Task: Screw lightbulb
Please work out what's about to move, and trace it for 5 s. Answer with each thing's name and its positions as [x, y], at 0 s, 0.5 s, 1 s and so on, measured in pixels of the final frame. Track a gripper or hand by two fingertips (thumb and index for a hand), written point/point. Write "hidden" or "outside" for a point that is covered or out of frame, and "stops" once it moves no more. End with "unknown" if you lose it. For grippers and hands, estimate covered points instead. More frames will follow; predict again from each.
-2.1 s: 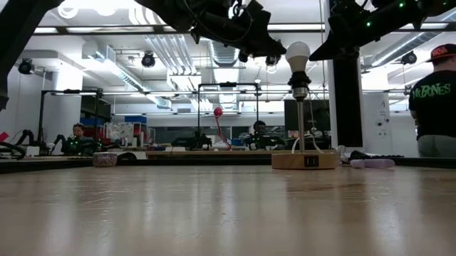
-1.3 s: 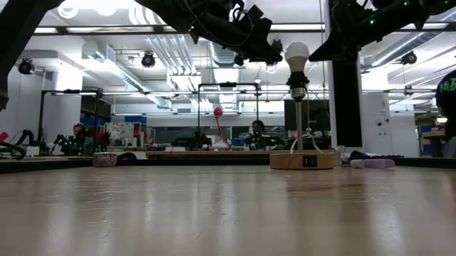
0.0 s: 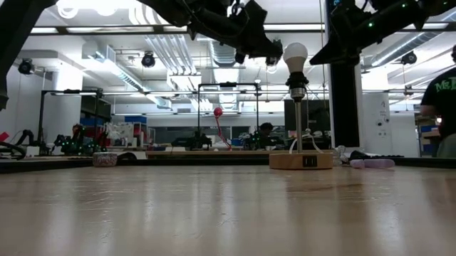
robot's left gripper: [283, 52]/[283, 52] [283, 53]/[283, 53] [282, 51]/[282, 51] [285, 60]/[285, 60] [280, 69]/[280, 69] [285, 57]/[285, 57] [282, 60]/[282, 60] [273, 66]/[273, 66] [280, 57]/[280, 57] [281, 56]/[281, 56] [277, 63]/[277, 63]
robot's right gripper: [310, 63]/[310, 63] [307, 56]/[307, 56] [308, 55]/[308, 55] [306, 61]/[307, 61] [307, 65]/[307, 66] [307, 60]/[307, 61] [308, 61]/[308, 62] [309, 54]/[309, 54] [301, 57]/[301, 57] [302, 58]/[302, 59] [308, 60]/[308, 61]

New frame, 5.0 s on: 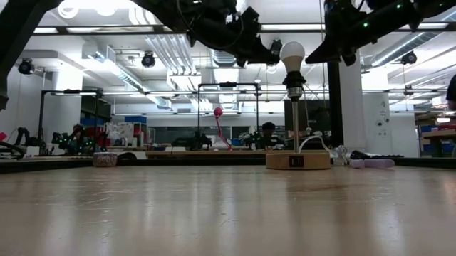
robot's left gripper: [277, 62]/[277, 62] [281, 54]/[281, 54] [286, 53]/[286, 53] [282, 45]/[282, 45] [280, 52]/[280, 52] [285, 49]/[285, 49] [278, 52]/[278, 52] [283, 51]/[283, 51] [278, 50]/[278, 50] [280, 50]/[280, 50] [274, 52]/[274, 52]
robot's right gripper: [306, 60]/[307, 61] [309, 45]/[309, 45] [303, 55]/[303, 55] [310, 53]/[310, 53] [303, 51]/[303, 51] [304, 55]/[304, 55] [306, 47]/[306, 47] [301, 53]/[301, 53] [308, 43]/[308, 43] [300, 55]/[301, 56] [305, 47]/[305, 48]

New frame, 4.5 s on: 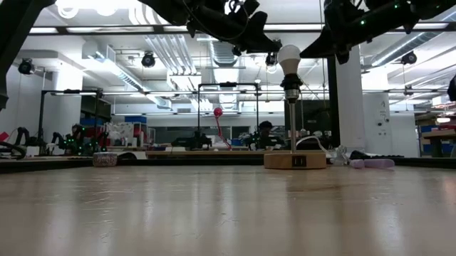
robot's left gripper: [280, 50]/[280, 50] [274, 52]/[274, 52] [280, 56]/[280, 56] [287, 52]/[287, 52] [280, 52]/[280, 52] [277, 42]/[277, 42] [274, 57]/[274, 57] [277, 58]/[277, 58] [279, 59]/[279, 59] [273, 55]/[273, 55] [280, 55]/[280, 55]
robot's right gripper: [300, 55]/[301, 56] [305, 47]/[305, 48] [300, 53]/[300, 54] [303, 57]/[304, 58] [311, 44]/[311, 45] [305, 55]/[305, 55] [302, 47]/[302, 48] [293, 57]/[293, 57] [299, 58]/[300, 58] [302, 49]/[302, 49] [297, 54]/[297, 54]

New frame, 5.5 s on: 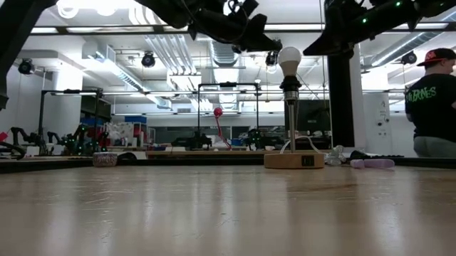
robot's left gripper: [277, 48]/[277, 48] [276, 57]/[276, 57] [282, 57]/[282, 57] [280, 50]/[280, 50] [277, 60]/[277, 60] [278, 61]/[278, 61] [274, 55]/[274, 55] [279, 54]/[279, 54] [268, 57]/[268, 57] [280, 60]/[280, 60] [282, 56]/[282, 56]

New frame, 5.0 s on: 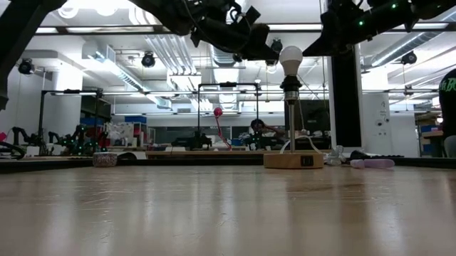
white light bulb: [291, 60] [290, 60] [289, 60] [289, 60] [289, 60] [283, 137] [249, 146] [243, 149] [236, 152] stops
robot's left gripper: [282, 56]/[282, 56] [272, 59]/[272, 59] [280, 59]/[280, 59] [273, 56]/[273, 56] [282, 57]/[282, 57] [280, 59]/[280, 59] [275, 63]/[275, 63] [274, 64]/[274, 64] [265, 74]/[265, 74] [262, 78]/[262, 78] [257, 81]/[257, 81]
robot's right gripper: [301, 55]/[301, 55] [303, 50]/[303, 50] [298, 55]/[298, 55] [304, 52]/[304, 52] [299, 56]/[299, 57] [304, 55]/[304, 55] [306, 60]/[306, 60] [307, 63]/[308, 64] [308, 69]/[309, 69] [309, 71]/[309, 72] [309, 73]/[310, 73]

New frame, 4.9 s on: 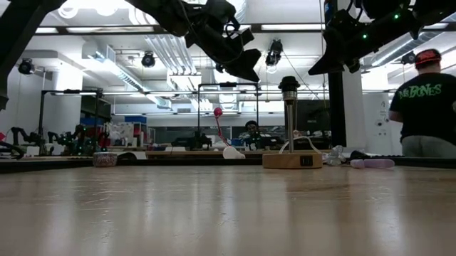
white light bulb: [233, 154] [244, 153] [240, 153] [236, 153] [234, 153] [242, 153] [245, 153] [237, 153] [237, 153] [239, 153] [242, 153]
human hand: outside outside outside outside outside [198, 81]/[181, 108] [232, 87]/[213, 138] [229, 112]/[200, 148] [232, 114]/[200, 147] [239, 111]/[208, 144] [246, 107]/[215, 141]
robot's left gripper: [258, 81]/[258, 81] [256, 82]/[256, 82] [256, 82]/[256, 82] [255, 83]/[255, 83] [238, 89]/[238, 89] [239, 116]/[239, 116] [239, 125]/[242, 124] [239, 129]/[244, 129] [232, 130]/[236, 131] [235, 134]/[239, 135] [240, 134]/[245, 133]
robot's right gripper: [309, 72]/[310, 72] [310, 73]/[310, 74] [310, 73]/[310, 74] [310, 73]/[310, 74] [309, 71]/[309, 71] [309, 72]/[310, 72] [310, 79]/[311, 79] [309, 84]/[309, 84] stops

